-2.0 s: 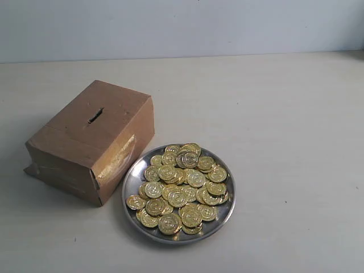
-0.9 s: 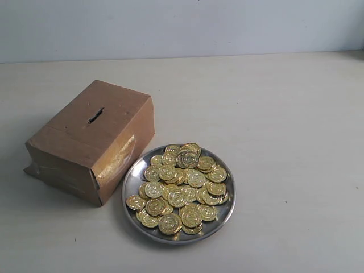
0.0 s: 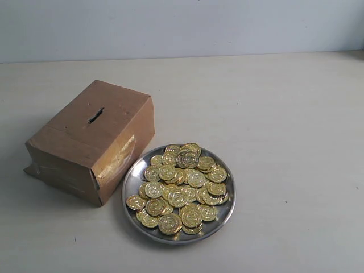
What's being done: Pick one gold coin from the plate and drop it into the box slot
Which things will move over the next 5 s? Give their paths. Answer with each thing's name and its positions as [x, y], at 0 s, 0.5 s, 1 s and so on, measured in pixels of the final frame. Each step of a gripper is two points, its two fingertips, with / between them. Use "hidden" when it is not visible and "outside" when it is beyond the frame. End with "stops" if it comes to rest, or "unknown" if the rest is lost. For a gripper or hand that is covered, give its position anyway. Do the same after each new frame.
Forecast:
robot's right gripper: outside outside outside outside [294, 107]/[295, 106] [199, 164]/[199, 164] [189, 203]/[197, 177] [171, 193]/[178, 166] [173, 204]/[181, 177] stops

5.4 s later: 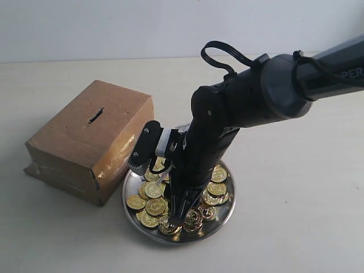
robot's left gripper: outside outside outside outside outside outside outside [0, 103]/[19, 82] [89, 147]/[102, 128] [126, 160]/[140, 139] [135, 159]/[145, 139]
robot's right gripper: [173, 209]/[181, 183] [174, 209]/[182, 185] [175, 208]/[182, 188] [175, 209]/[182, 189] [172, 205]/[178, 185] [154, 181]/[163, 161] [151, 179]/[161, 159] [151, 178]/[160, 158] [146, 171]/[153, 149] [139, 164]/[147, 143] [133, 158]/[143, 138]

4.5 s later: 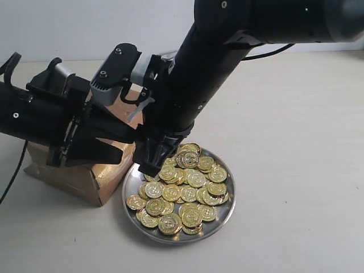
gold coin: hidden hidden hidden hidden hidden [75, 97] [88, 91] [93, 102] [94, 108] [95, 111] hidden
robot's left gripper: [126, 160]/[140, 139] [135, 159]/[145, 139] [140, 153]/[144, 146] [141, 150]/[142, 149] [134, 154]/[134, 154] [78, 100]/[79, 100] [97, 94]/[98, 94] [97, 105]/[97, 105] [97, 111]/[98, 111] [98, 114]/[99, 114] [90, 111]/[109, 118]
robot's right gripper: [139, 164]/[147, 143] [133, 158]/[143, 138] [130, 158]/[140, 138] [129, 160]/[139, 139] [145, 157]/[159, 126] [150, 157]/[166, 129] stops

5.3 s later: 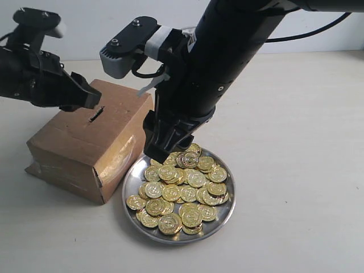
robot's left gripper: [85, 94]/[105, 101] [67, 49]/[67, 50] outside outside outside outside stops
robot's right gripper: [150, 156]/[166, 129] [159, 146]/[160, 144] [180, 101]/[181, 101] [236, 35]/[237, 35] [276, 11]/[276, 11] outside stops

